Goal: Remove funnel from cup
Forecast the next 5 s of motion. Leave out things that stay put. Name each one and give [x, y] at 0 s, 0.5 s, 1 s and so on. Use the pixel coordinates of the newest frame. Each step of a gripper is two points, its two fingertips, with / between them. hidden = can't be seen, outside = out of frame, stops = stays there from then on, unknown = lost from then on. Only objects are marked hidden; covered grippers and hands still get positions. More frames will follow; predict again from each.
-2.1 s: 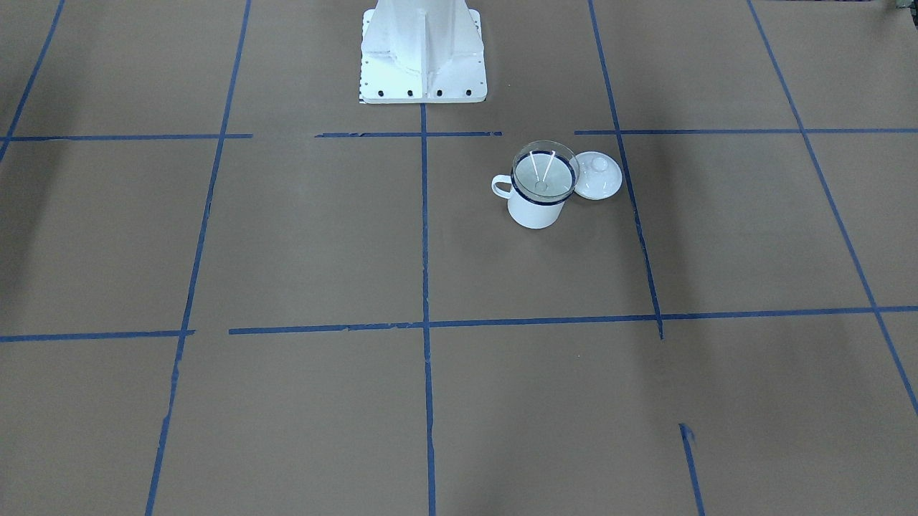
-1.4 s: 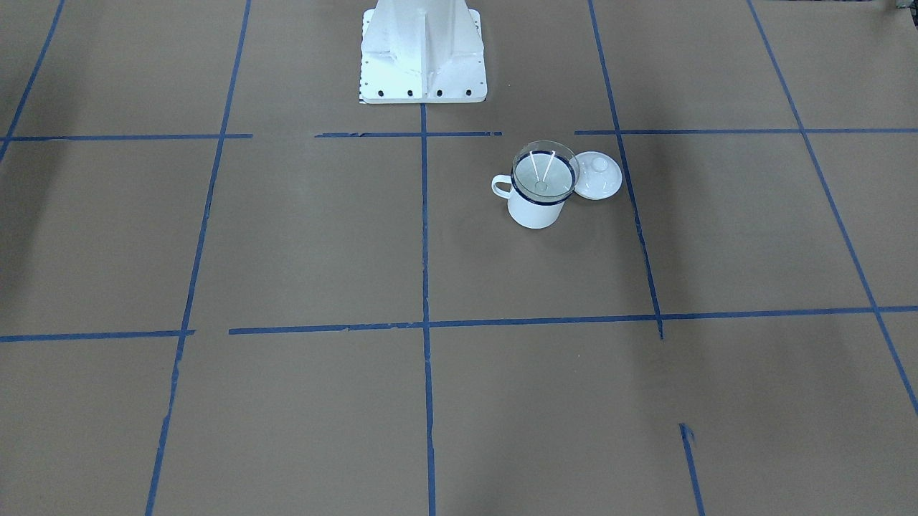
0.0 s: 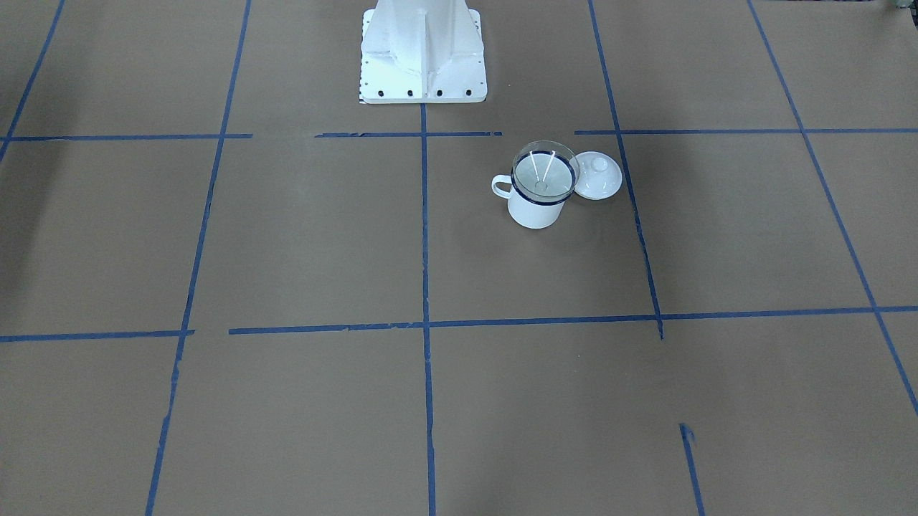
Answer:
clear plastic funnel: [544, 173] [544, 173] [544, 173] [544, 173] [544, 173] [544, 173] [544, 174] [545, 175] [546, 176] [563, 175] [583, 174]
robot's left gripper: outside [872, 189]/[832, 205] [710, 190]/[672, 217] [603, 165]/[565, 196] [569, 168]/[532, 199] [550, 177]/[517, 205] [543, 185]/[522, 202] [536, 190]/[527, 198] [533, 191]/[528, 195] [531, 184]/[529, 185] [551, 178]/[550, 179]

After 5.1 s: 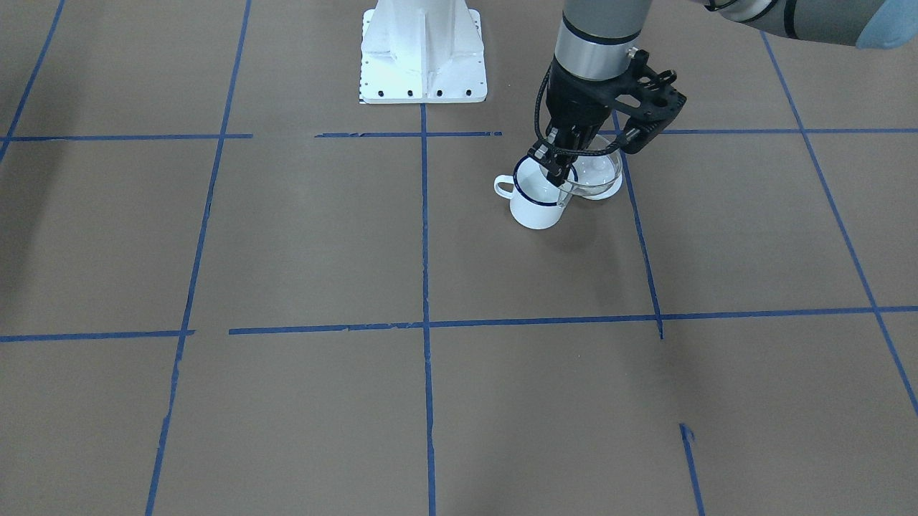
clear plastic funnel: [587, 173] [597, 265] [607, 354] [604, 359] [601, 364] [597, 367] [593, 365] stops
robot's left gripper: [557, 182]/[555, 183] [586, 258]/[585, 260] [605, 354]/[605, 355] [617, 368]/[617, 369] [613, 372]/[612, 372] [600, 367]/[600, 368] [594, 364]/[594, 366] [596, 355]/[592, 366] [595, 327]/[583, 342] [620, 260]/[601, 276] [642, 201]/[613, 225]

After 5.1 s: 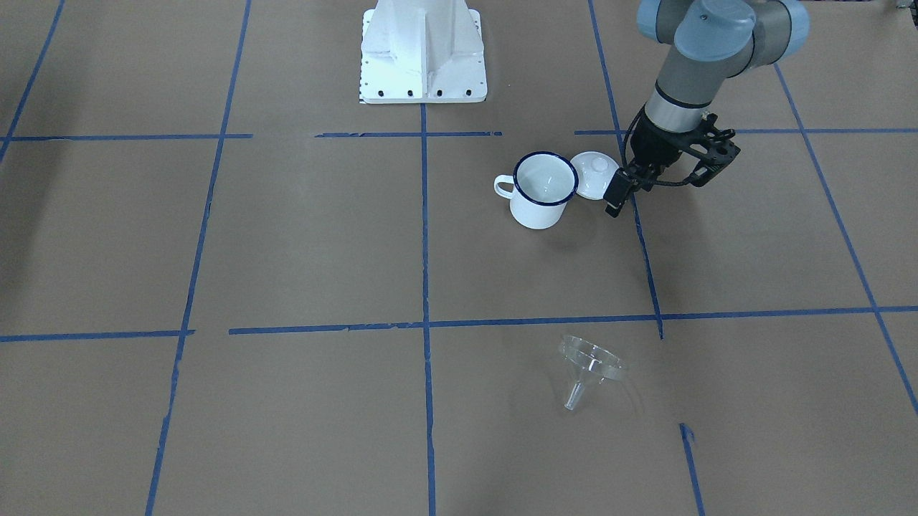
white round lid: [595, 175] [595, 175] [595, 175] [595, 175] [595, 175] [595, 175] [592, 173] [587, 169] [577, 171] [565, 177] [556, 179]
robot's left gripper: [642, 190]/[611, 213] [625, 139]/[592, 160] [608, 144]/[577, 163] [607, 154]/[581, 171] [605, 157]/[584, 171] [602, 161]/[587, 171] [618, 165]/[606, 174] [608, 150]/[596, 160] [574, 154]/[560, 165] [568, 162]/[554, 173] [562, 161]/[548, 172]

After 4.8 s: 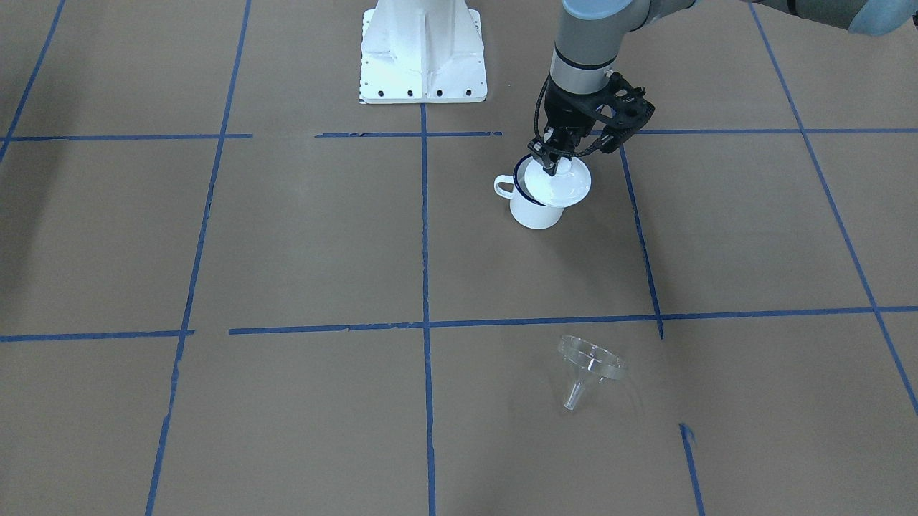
robot's left gripper: [564, 162]/[550, 173] [560, 159]/[546, 170] [556, 156]/[543, 167] [553, 154]/[540, 165] [553, 158]/[539, 169] [553, 159]/[540, 169] [562, 152]/[533, 173] [609, 166]/[564, 187] [781, 194]/[724, 205] outside/[913, 202] outside

